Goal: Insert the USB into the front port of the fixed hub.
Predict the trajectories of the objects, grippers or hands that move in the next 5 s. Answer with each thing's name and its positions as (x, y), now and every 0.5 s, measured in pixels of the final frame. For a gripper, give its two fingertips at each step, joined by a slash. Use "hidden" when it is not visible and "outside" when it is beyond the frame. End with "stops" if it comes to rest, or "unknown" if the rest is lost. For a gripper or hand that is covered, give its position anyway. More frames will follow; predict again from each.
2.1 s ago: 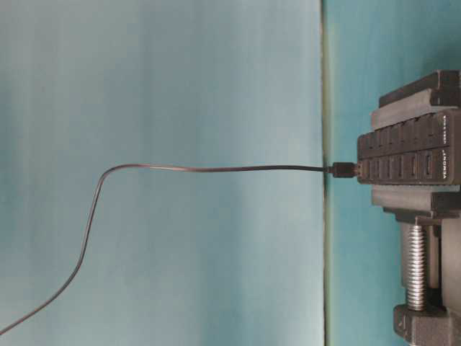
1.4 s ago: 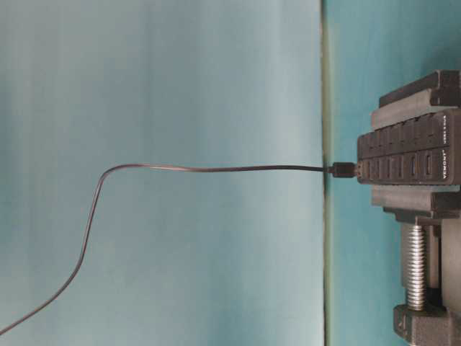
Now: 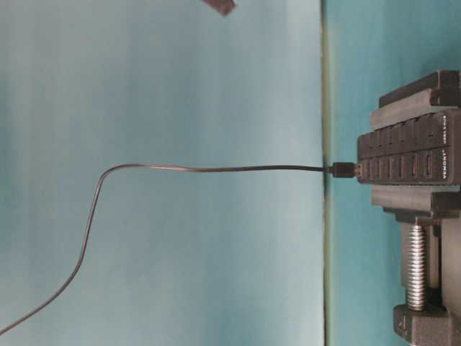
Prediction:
black USB cable plug: (346, 170) (346, 170) (346, 170) (346, 170) (346, 170) (346, 170) (346, 170) (346, 170) (346, 170) (346, 171) (336, 173)
robot's right gripper: (234, 17)/(234, 17) (254, 58)/(254, 58) (288, 94)/(288, 94) (317, 126)/(317, 126) (319, 146)/(319, 146) (320, 151)/(313, 148) (331, 170)/(308, 160) (341, 182)/(318, 170) (341, 178)/(325, 171) (334, 177)/(331, 176) (333, 177)/(330, 176)

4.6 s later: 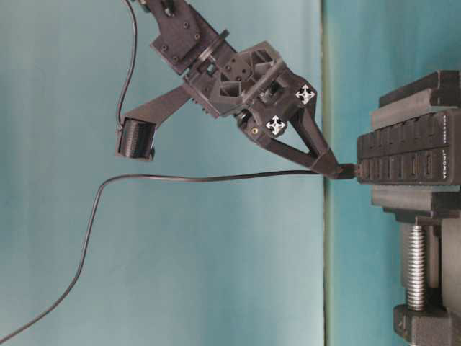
black USB cable plug: (346, 171) (332, 173) (319, 173) (296, 159) (267, 151) (260, 149) (277, 153) (305, 162) (336, 173) (371, 173) (394, 171)
robot's right gripper: (334, 177)/(331, 176) (327, 178)/(324, 176) (306, 176)/(304, 175) (275, 163)/(273, 162) (243, 152)/(243, 151) (243, 150)/(243, 150) (255, 156)/(255, 156) (288, 162)/(287, 162) (320, 177)/(318, 177) (356, 177)/(353, 177) (376, 175)/(373, 175)

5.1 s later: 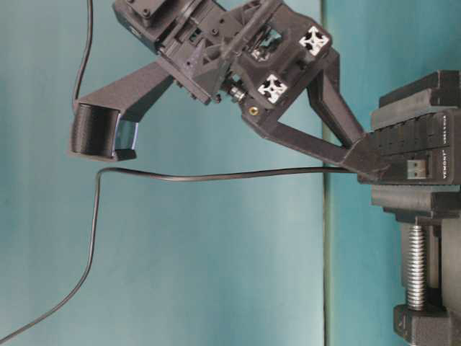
black USB cable plug: (398, 170) (400, 168) (401, 167) (402, 166) (404, 166) (407, 166) (409, 166) (410, 167) (411, 166) (413, 165) (417, 165)
robot's right gripper: (379, 174)/(376, 174) (383, 171)/(379, 170) (386, 169)/(382, 169) (391, 163)/(387, 163) (386, 157)/(382, 157) (388, 166)/(384, 166) (400, 164)/(396, 164) (408, 164)/(403, 164) (417, 158)/(412, 158) (421, 154)/(416, 154) (430, 154)/(424, 155)

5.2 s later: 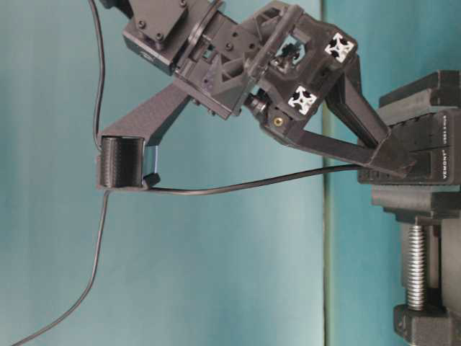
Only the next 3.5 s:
robot's right gripper: (430, 155)/(425, 155) (428, 156)/(423, 156) (428, 160)/(419, 160) outside/(426, 155) (431, 150)/(394, 153) (400, 154)/(370, 155) (359, 140)/(337, 141) (343, 123)/(323, 128)

